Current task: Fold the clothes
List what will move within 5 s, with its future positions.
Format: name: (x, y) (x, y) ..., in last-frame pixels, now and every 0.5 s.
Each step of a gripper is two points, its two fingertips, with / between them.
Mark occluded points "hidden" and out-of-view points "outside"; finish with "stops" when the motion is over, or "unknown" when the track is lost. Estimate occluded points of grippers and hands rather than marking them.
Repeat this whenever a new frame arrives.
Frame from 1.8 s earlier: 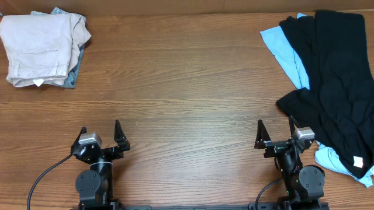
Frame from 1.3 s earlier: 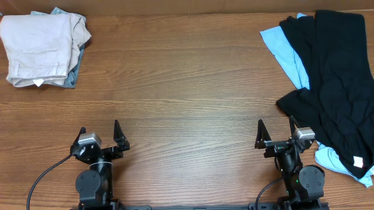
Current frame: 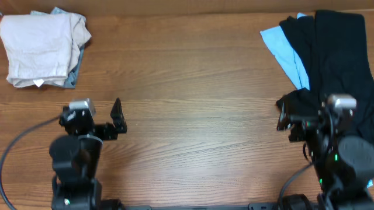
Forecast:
plain black t-shirt: (345, 88) (345, 88) (345, 88) (345, 88) (345, 88) (344, 87) (343, 85) (341, 83) (339, 75) (337, 66) (301, 73)
black shirt with white logo: (328, 90) (328, 90) (328, 90) (328, 90) (328, 90) (326, 91) (321, 91) stops
robot's left gripper: (83, 104)/(117, 101) (99, 91)/(128, 87) (111, 97)/(136, 93) (103, 75)/(131, 73) (103, 73)/(131, 73) (101, 67)/(130, 68) (101, 68)/(130, 68) (101, 66)/(129, 67) (101, 67)/(129, 66) (101, 67)/(129, 65) (98, 63)/(126, 61)
robot's right gripper: (283, 99)/(321, 98) (259, 84)/(291, 83) (280, 96)/(304, 105) (271, 100)/(291, 106) (281, 107)/(281, 107) (279, 92)/(279, 92) (267, 84)/(285, 87) (324, 97)/(343, 116) (325, 119)/(336, 135) (331, 110)/(332, 111) (244, 65)/(245, 66)

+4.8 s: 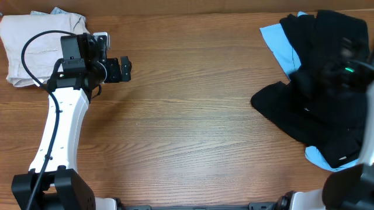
plain black t-shirt: (336, 61) (248, 92) (196, 110) (196, 110) (196, 110) (196, 110) (196, 110) (196, 110) (192, 90) (174, 80) (174, 80)
robot's left gripper: (101, 66)/(129, 65) (75, 64)/(104, 58) (68, 65)/(97, 59) (100, 72)/(128, 69) (111, 75)/(139, 75) (110, 80)/(138, 78) (131, 95)/(156, 98) (154, 128)/(177, 138) (134, 105)/(159, 108) (106, 59)/(135, 64) (109, 51)/(138, 57)
robot's right gripper: (309, 73)/(310, 74) (168, 96)/(173, 94) (150, 109)/(162, 104) (249, 70)/(266, 77) (253, 98)/(265, 104) (295, 106)/(305, 116) (296, 68)/(313, 82) (289, 73)/(308, 87) (268, 76)/(288, 85) (247, 71)/(266, 79) (256, 82)/(258, 82)

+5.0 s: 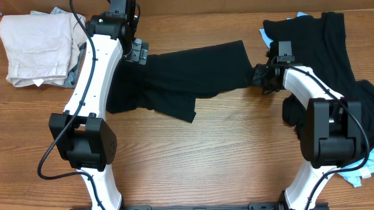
plain black t-shirt: (174, 80) (179, 93) (186, 95) (186, 95) (182, 98) stops
robot's left gripper: (109, 51)/(138, 57) (109, 54)/(139, 61) (110, 51)/(139, 58) (113, 49)/(142, 56) (113, 50)/(142, 58) (115, 49)/(144, 56) (117, 59)/(149, 65) (160, 122)/(184, 131) (172, 132)/(189, 147) (180, 126)/(181, 126) (174, 126)/(191, 144)
robot's right gripper: (256, 82)/(258, 82) (266, 98)/(266, 98) (264, 59)/(265, 59) (257, 78)/(258, 78) (272, 120)/(273, 120) (258, 94)/(266, 98) (272, 98)/(293, 110) (269, 113)/(289, 126) (272, 112)/(292, 126) stops

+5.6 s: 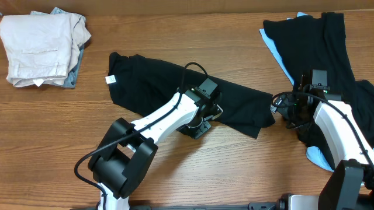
plain black t-shirt: (183, 95) (183, 95) (183, 95) (186, 92) (186, 93) (186, 93) (192, 89) (195, 70) (192, 52) (188, 73) (184, 94)
robot's left gripper: (192, 127)/(197, 132) (184, 121)/(198, 138) (188, 132)/(188, 132) (189, 98)/(189, 98) (176, 90)/(176, 90) (177, 87)/(177, 87) (174, 75)/(174, 75) (112, 16)/(112, 16) outside outside (78, 33)/(78, 33)
robot's right gripper: (272, 110)/(292, 124) (273, 109)/(292, 123) (272, 110)/(292, 124) (265, 122)/(283, 135) (265, 123)/(275, 131) (266, 119)/(273, 124) (269, 123)/(269, 123) (327, 34)/(327, 34) (351, 32)/(351, 32) outside (309, 55)/(309, 55)

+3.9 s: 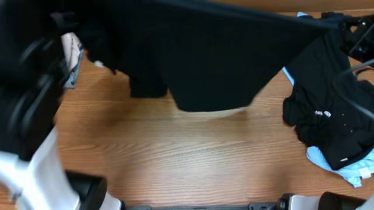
plain black t-shirt: (193, 48) (189, 69) (185, 90) (183, 102) (183, 100) (184, 99) (184, 99) (184, 99) (182, 99) (170, 96) (161, 93)
robot's left gripper: outside outside (61, 34)/(61, 34) (103, 24)/(103, 24) (91, 5)/(119, 2) (96, 34)/(128, 33) (96, 53)/(128, 53) (110, 74)/(130, 77) (129, 79)/(138, 81) (127, 79)/(127, 79) (84, 68)/(91, 68)
robot's right gripper: (345, 25)/(345, 25) outside (326, 59)/(326, 59) (274, 41)/(274, 41) (250, 15)/(273, 21) (258, 39)/(283, 49) (253, 79)/(277, 90) (230, 88)/(254, 94) stops

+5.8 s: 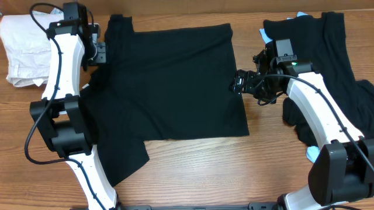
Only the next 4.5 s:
plain black t-shirt: (158, 92) (157, 92) (156, 92) (155, 92) (155, 92) (155, 92) (182, 104) stops
robot's left gripper: (90, 63)/(105, 63) (105, 78)/(107, 77) (82, 71)/(82, 71) (60, 67)/(86, 59) (83, 55)/(108, 46) (106, 57)/(131, 52) (123, 58)/(150, 57) (109, 48)/(131, 50) (119, 59)/(127, 60) (120, 63)/(120, 63)
robot's right gripper: (230, 89)/(254, 96) (230, 89)/(254, 96) (230, 95)/(253, 102) (235, 104)/(256, 109) (237, 126)/(255, 131) (238, 130)/(241, 131) (274, 136)/(274, 136) (268, 109)/(284, 119) (263, 108)/(280, 118) (264, 106)/(280, 115)

